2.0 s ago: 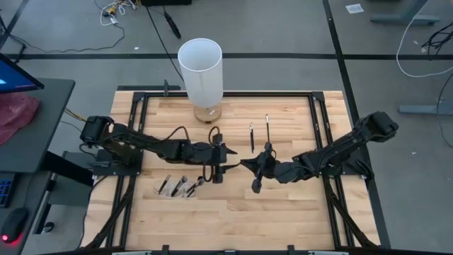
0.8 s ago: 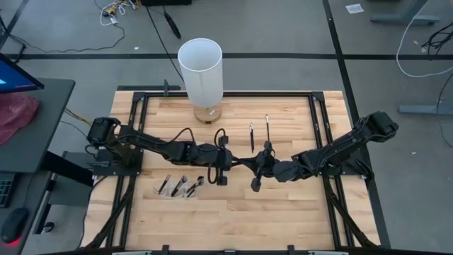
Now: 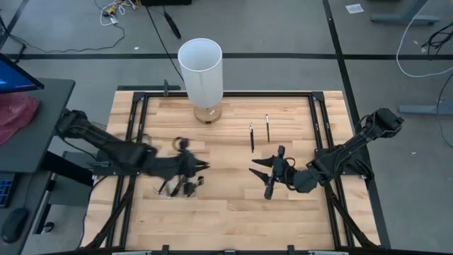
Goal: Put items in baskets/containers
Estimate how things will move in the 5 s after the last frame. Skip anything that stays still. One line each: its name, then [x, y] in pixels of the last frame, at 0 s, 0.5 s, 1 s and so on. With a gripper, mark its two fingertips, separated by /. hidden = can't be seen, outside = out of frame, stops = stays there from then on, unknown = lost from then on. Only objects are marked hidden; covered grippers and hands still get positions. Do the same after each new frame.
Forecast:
black makeup pencil: [210, 167] [171, 176] [167, 178] [166, 182] [165, 184] stops
robot's left gripper: [212, 164]/[212, 165] [174, 173]/[174, 174] [169, 175]/[169, 176] [168, 179]/[169, 180] [167, 180]/[168, 182] [165, 180]/[167, 186] [180, 170]/[182, 176] [210, 158]/[212, 163] [218, 155]/[220, 161] [218, 159]/[220, 164] [218, 159]/[220, 164]
robot's right gripper: [249, 168]/[252, 160] [252, 169]/[254, 163] [252, 169]/[254, 163] [252, 169]/[254, 163] [252, 169]/[254, 163] [252, 169]/[254, 163] [253, 167]/[255, 161] [260, 135]/[267, 131] [262, 126]/[270, 122] [267, 130]/[270, 129] [268, 131]/[268, 131]

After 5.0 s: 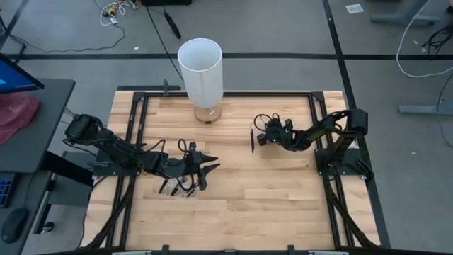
silver-tipped black brush: [269, 129] [268, 139] [258, 148] [249, 164] [240, 181] [239, 184] [238, 184] [228, 184] [200, 183] [183, 182] [179, 183]
robot's left gripper: [218, 159]/[220, 164] [218, 159]/[220, 164] [219, 159]/[220, 164] [230, 167]/[230, 178] [233, 178]/[231, 193] [232, 181]/[231, 188] [232, 183]/[232, 184] [228, 185]/[228, 186] [200, 184]/[200, 185] [177, 179]/[177, 180] [182, 182]/[182, 183]
robot's right gripper: [268, 131]/[268, 131] [267, 139]/[267, 139] [258, 148]/[259, 148] [248, 174]/[248, 173] [237, 186]/[237, 186] [237, 186]/[237, 186] [237, 186]/[237, 186] [239, 189]/[239, 183] [247, 194]/[246, 185] stops

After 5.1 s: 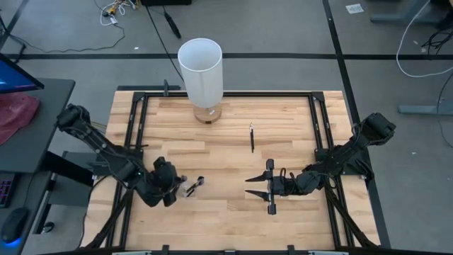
short black makeup brush: [251, 137] [251, 137] [251, 137] [251, 137] [251, 137] [251, 137] [251, 140] [248, 140] [251, 143] [253, 145] [256, 153]
thin black makeup brush: [253, 140] [253, 140] [253, 140] [253, 140] [253, 140] [253, 140] [248, 140] [241, 142] stops
robot's left gripper: [182, 180]/[183, 181] [182, 176]/[184, 181] [188, 174]/[190, 182] [206, 162]/[209, 169] [221, 165]/[224, 172] [222, 165]/[224, 172] [222, 165]/[224, 172] [222, 165]/[224, 172] [222, 165]/[224, 172] [222, 167]/[224, 174] [222, 169]/[224, 176]
robot's right gripper: [246, 191]/[245, 181] [245, 191]/[245, 182] [243, 186]/[244, 177] [252, 147]/[257, 143] [250, 136]/[255, 134] [251, 138]/[256, 135] [251, 140]/[256, 137] [244, 138]/[250, 133] [248, 136]/[252, 134] [251, 140]/[251, 140] [255, 150]/[255, 150]

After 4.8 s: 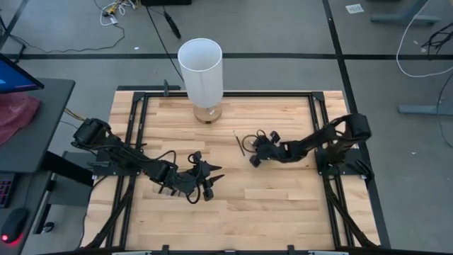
short black makeup brush: [254, 147] [254, 157] [252, 178] [249, 194] [246, 196] [246, 197] [246, 199] [225, 207] [196, 203] [185, 192] [184, 187]
robot's left gripper: [222, 168]/[224, 174] [223, 171]/[225, 178] [229, 176]/[229, 184] [231, 190]/[228, 200] [232, 193]/[229, 205] [241, 196]/[240, 205] [240, 204]/[239, 205] [233, 208]/[233, 209] [194, 206]/[194, 207] [192, 188]/[192, 189] [195, 183]/[195, 184]
robot's right gripper: [254, 146]/[254, 146] [251, 155]/[252, 155] [246, 175]/[246, 174] [240, 200]/[240, 199] [240, 200]/[239, 199] [240, 200]/[240, 200] [240, 201]/[240, 200] [239, 200]/[237, 192] stops

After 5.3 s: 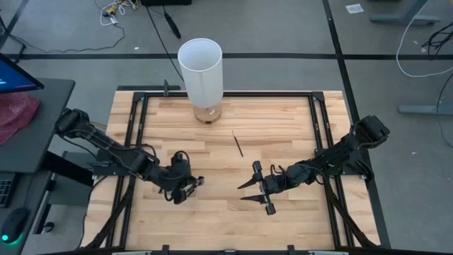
robot's left gripper: [196, 180]/[197, 182] [197, 180]/[197, 182] [197, 181]/[197, 183] [198, 176]/[199, 182] [201, 155]/[204, 162] [207, 147]/[210, 153] [210, 152]/[213, 158] [210, 152]/[212, 158] [210, 153]/[212, 158] [210, 150]/[212, 156] [205, 151]/[207, 157]
robot's right gripper: [241, 199]/[238, 189] [241, 199]/[238, 189] [241, 199]/[238, 189] [241, 199]/[238, 189] [236, 168]/[239, 161] [236, 149]/[242, 143] [231, 149]/[234, 145] [229, 148]/[234, 142] [236, 143]/[241, 138] [239, 144]/[239, 144] [243, 155]/[243, 155]

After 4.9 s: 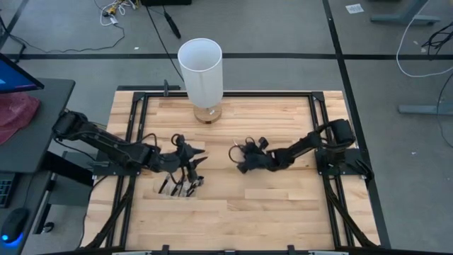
thin black makeup brush: [241, 149] [240, 163] [235, 186] [234, 184] [234, 187] [231, 189] [224, 189] [194, 187] stops
robot's left gripper: [205, 151]/[208, 157] [210, 155]/[210, 162] [217, 166]/[215, 179] [231, 183]/[228, 195] [231, 187]/[230, 190] [229, 192]/[229, 192] [223, 193]/[223, 194] [182, 189]/[182, 190] [179, 183]/[179, 184] [183, 183]/[183, 184] [185, 182]/[185, 185]
robot's right gripper: [243, 152]/[243, 152] [241, 163]/[241, 163] [234, 186]/[234, 186] [233, 185]/[233, 185] [233, 186]/[233, 185] [233, 188]/[233, 188] [237, 192]/[237, 183] stops

